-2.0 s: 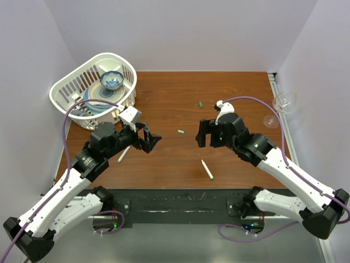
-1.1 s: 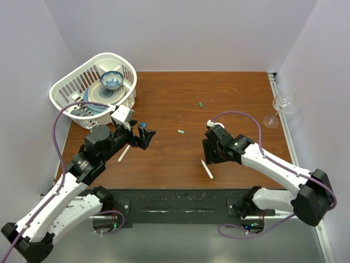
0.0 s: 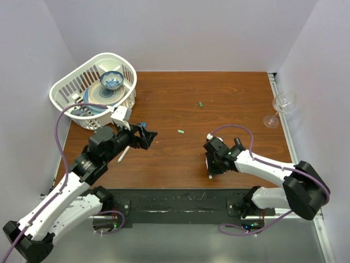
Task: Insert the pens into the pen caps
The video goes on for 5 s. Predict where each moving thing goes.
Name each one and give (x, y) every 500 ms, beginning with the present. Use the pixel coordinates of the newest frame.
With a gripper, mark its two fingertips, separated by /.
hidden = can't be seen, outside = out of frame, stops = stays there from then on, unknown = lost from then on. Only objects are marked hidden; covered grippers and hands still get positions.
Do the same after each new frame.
white pen with dark green tip: (208, 168) (198, 161) (186, 156) (181, 151) (181, 150) (181, 148) (182, 146) (182, 145) (174, 141) (152, 131) (143, 131)
robot's left gripper: (140, 127)/(156, 132) (156, 142)/(168, 143) (171, 143)/(179, 143) (176, 145)/(183, 145) (184, 146)/(184, 146) (184, 145)/(185, 145) (183, 143)/(186, 143) (184, 146)/(186, 147) (183, 144)/(184, 145) (152, 123)/(153, 124) (144, 134)/(145, 134)
robot's right gripper: (209, 173)/(210, 173) (197, 165)/(199, 165) (184, 161)/(185, 161) (180, 157)/(182, 157) (177, 156)/(181, 156) (178, 159)/(181, 158) (179, 158)/(179, 158) (179, 157)/(179, 157) (177, 157)/(183, 157) (195, 124)/(202, 125) (202, 102)/(209, 104)

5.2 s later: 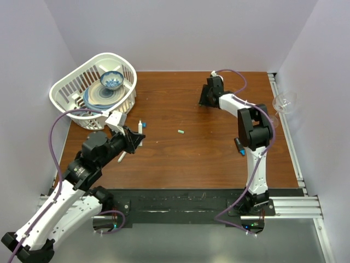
white pen with dark green tip: (141, 133) (140, 134) (139, 134) (139, 134) (139, 134) (139, 134) (139, 134) (140, 134) (140, 134) (141, 135) (150, 141)
dark green pen cap: (201, 104) hidden (195, 104) (194, 104) hidden hidden hidden (197, 123) (197, 123) (197, 124) (200, 129)
robot's left gripper: (143, 134)/(144, 134) (142, 134)/(143, 135) (142, 135)/(143, 135) (142, 135)/(143, 135) (142, 135)/(143, 135) (142, 135)/(143, 135) (142, 135)/(142, 135) (142, 135)/(143, 135) (142, 135)/(143, 136) (143, 135)/(143, 136) (153, 144)/(154, 144)
robot's right gripper: (200, 102)/(206, 103) (193, 101)/(199, 102) (189, 101)/(195, 101) (186, 101)/(192, 101) (185, 110)/(190, 109) (187, 121)/(191, 119) (192, 131)/(196, 130) (194, 124)/(200, 124) (195, 121)/(200, 121) (196, 122)/(199, 122) (198, 124)/(200, 124)

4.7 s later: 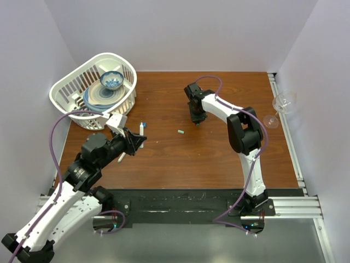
white pen with dark green tip: (142, 135) (154, 144) (162, 147) (167, 148) (168, 148) (167, 148) (168, 150) (167, 147) (164, 144) (164, 147) (164, 149)
dark green pen cap: (197, 124) (200, 131) (189, 131) (175, 129) (170, 130) (168, 134) hidden (168, 133) (166, 131) hidden hidden
robot's left gripper: (144, 136)/(145, 136) (157, 146)/(158, 146) (166, 149)/(166, 149) (171, 151)/(171, 151) (171, 150)/(171, 150) (171, 150)/(171, 150) (171, 152)/(171, 152) (171, 151)/(171, 151) (168, 146)/(168, 147) (167, 151)/(168, 151) (168, 153)/(168, 153)
robot's right gripper: (197, 122)/(199, 122) (200, 130)/(201, 129) (190, 128)/(192, 128) (174, 124)/(175, 124) (170, 126)/(171, 126) (167, 130)/(168, 130) (168, 136)/(169, 136) (167, 143)/(171, 142) (163, 140)/(172, 137) (161, 132)/(170, 127) (158, 133)/(166, 129)

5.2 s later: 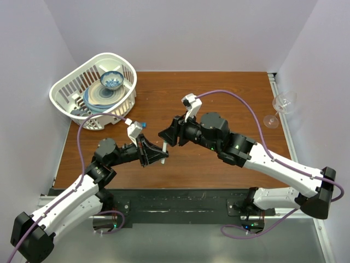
white pen with dark green tip: (164, 150) (165, 150) (165, 150) (165, 150) (165, 149) (166, 149) (167, 152) (169, 158) (168, 159) (167, 161) (168, 153)
robot's left gripper: (168, 153)/(168, 154) (168, 153)/(168, 154) (169, 153)/(169, 154) (169, 153)/(169, 153) (169, 153)/(169, 154) (169, 151)/(169, 152) (170, 155)/(170, 156) (172, 160)/(172, 161) (171, 161)/(172, 162) (170, 163)/(170, 164) (171, 156)/(171, 157)
robot's right gripper: (159, 133)/(166, 129) (161, 133)/(164, 131) (163, 135)/(166, 134) (163, 138)/(170, 135) (163, 137)/(168, 134) (164, 137)/(165, 137) (168, 143)/(168, 143) (169, 149)/(170, 149) (169, 151)/(169, 151) (166, 154)/(166, 153) (169, 146)/(170, 145)

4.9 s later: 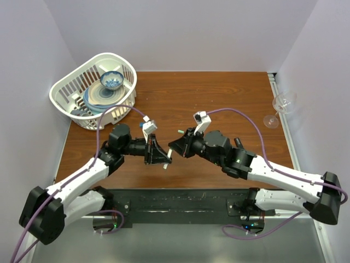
white pen with dark green tip: (168, 156) (163, 133) (169, 135) (167, 139) stops
dark green pen cap: hidden (163, 121) (169, 124) (166, 129) (165, 132) stops
white pen with light green tip: hidden (125, 153) (125, 153) (125, 153) (125, 153) (125, 153) (126, 152) (137, 151) (155, 150) (162, 143) (162, 138)
robot's left gripper: (171, 158)/(171, 158) (166, 135)/(166, 135) (170, 137)/(170, 137) (165, 144)/(168, 143) (135, 134)/(146, 133) (120, 147)/(132, 146) (126, 148)/(128, 148) (142, 150)/(142, 150) (162, 147)/(162, 147) (163, 136)/(163, 136) (162, 132)/(162, 132)
robot's right gripper: (169, 146)/(170, 146) (169, 152)/(182, 148) (184, 154)/(198, 150) (188, 154)/(202, 150) (189, 158)/(202, 154) (192, 159)/(204, 154) (193, 159)/(205, 153) (182, 162)/(195, 157) (170, 144)/(182, 142) (163, 152)/(173, 148) (160, 152)/(165, 150)

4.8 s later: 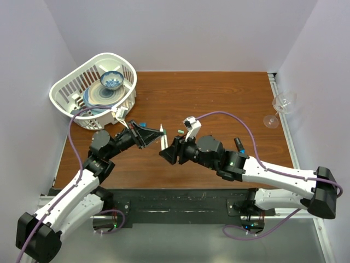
white pen with light green tip: (162, 139) (162, 138) (162, 137) (162, 137) (155, 137) (145, 136) (138, 135) stops
robot's left gripper: (162, 132)/(162, 132) (162, 131)/(162, 131) (161, 134)/(162, 135) (163, 137)/(164, 138) (163, 138)/(164, 138) (147, 131)/(147, 131) (139, 135)/(140, 135) stops
robot's right gripper: (160, 152)/(167, 149) (162, 150)/(162, 150) (162, 150)/(162, 150) (162, 150)/(162, 150) (162, 151)/(167, 150) (186, 130)/(192, 131) (182, 125)/(187, 125) (175, 130)/(179, 129) (174, 134)/(179, 133) (180, 132)/(185, 132) (179, 129)/(184, 128)

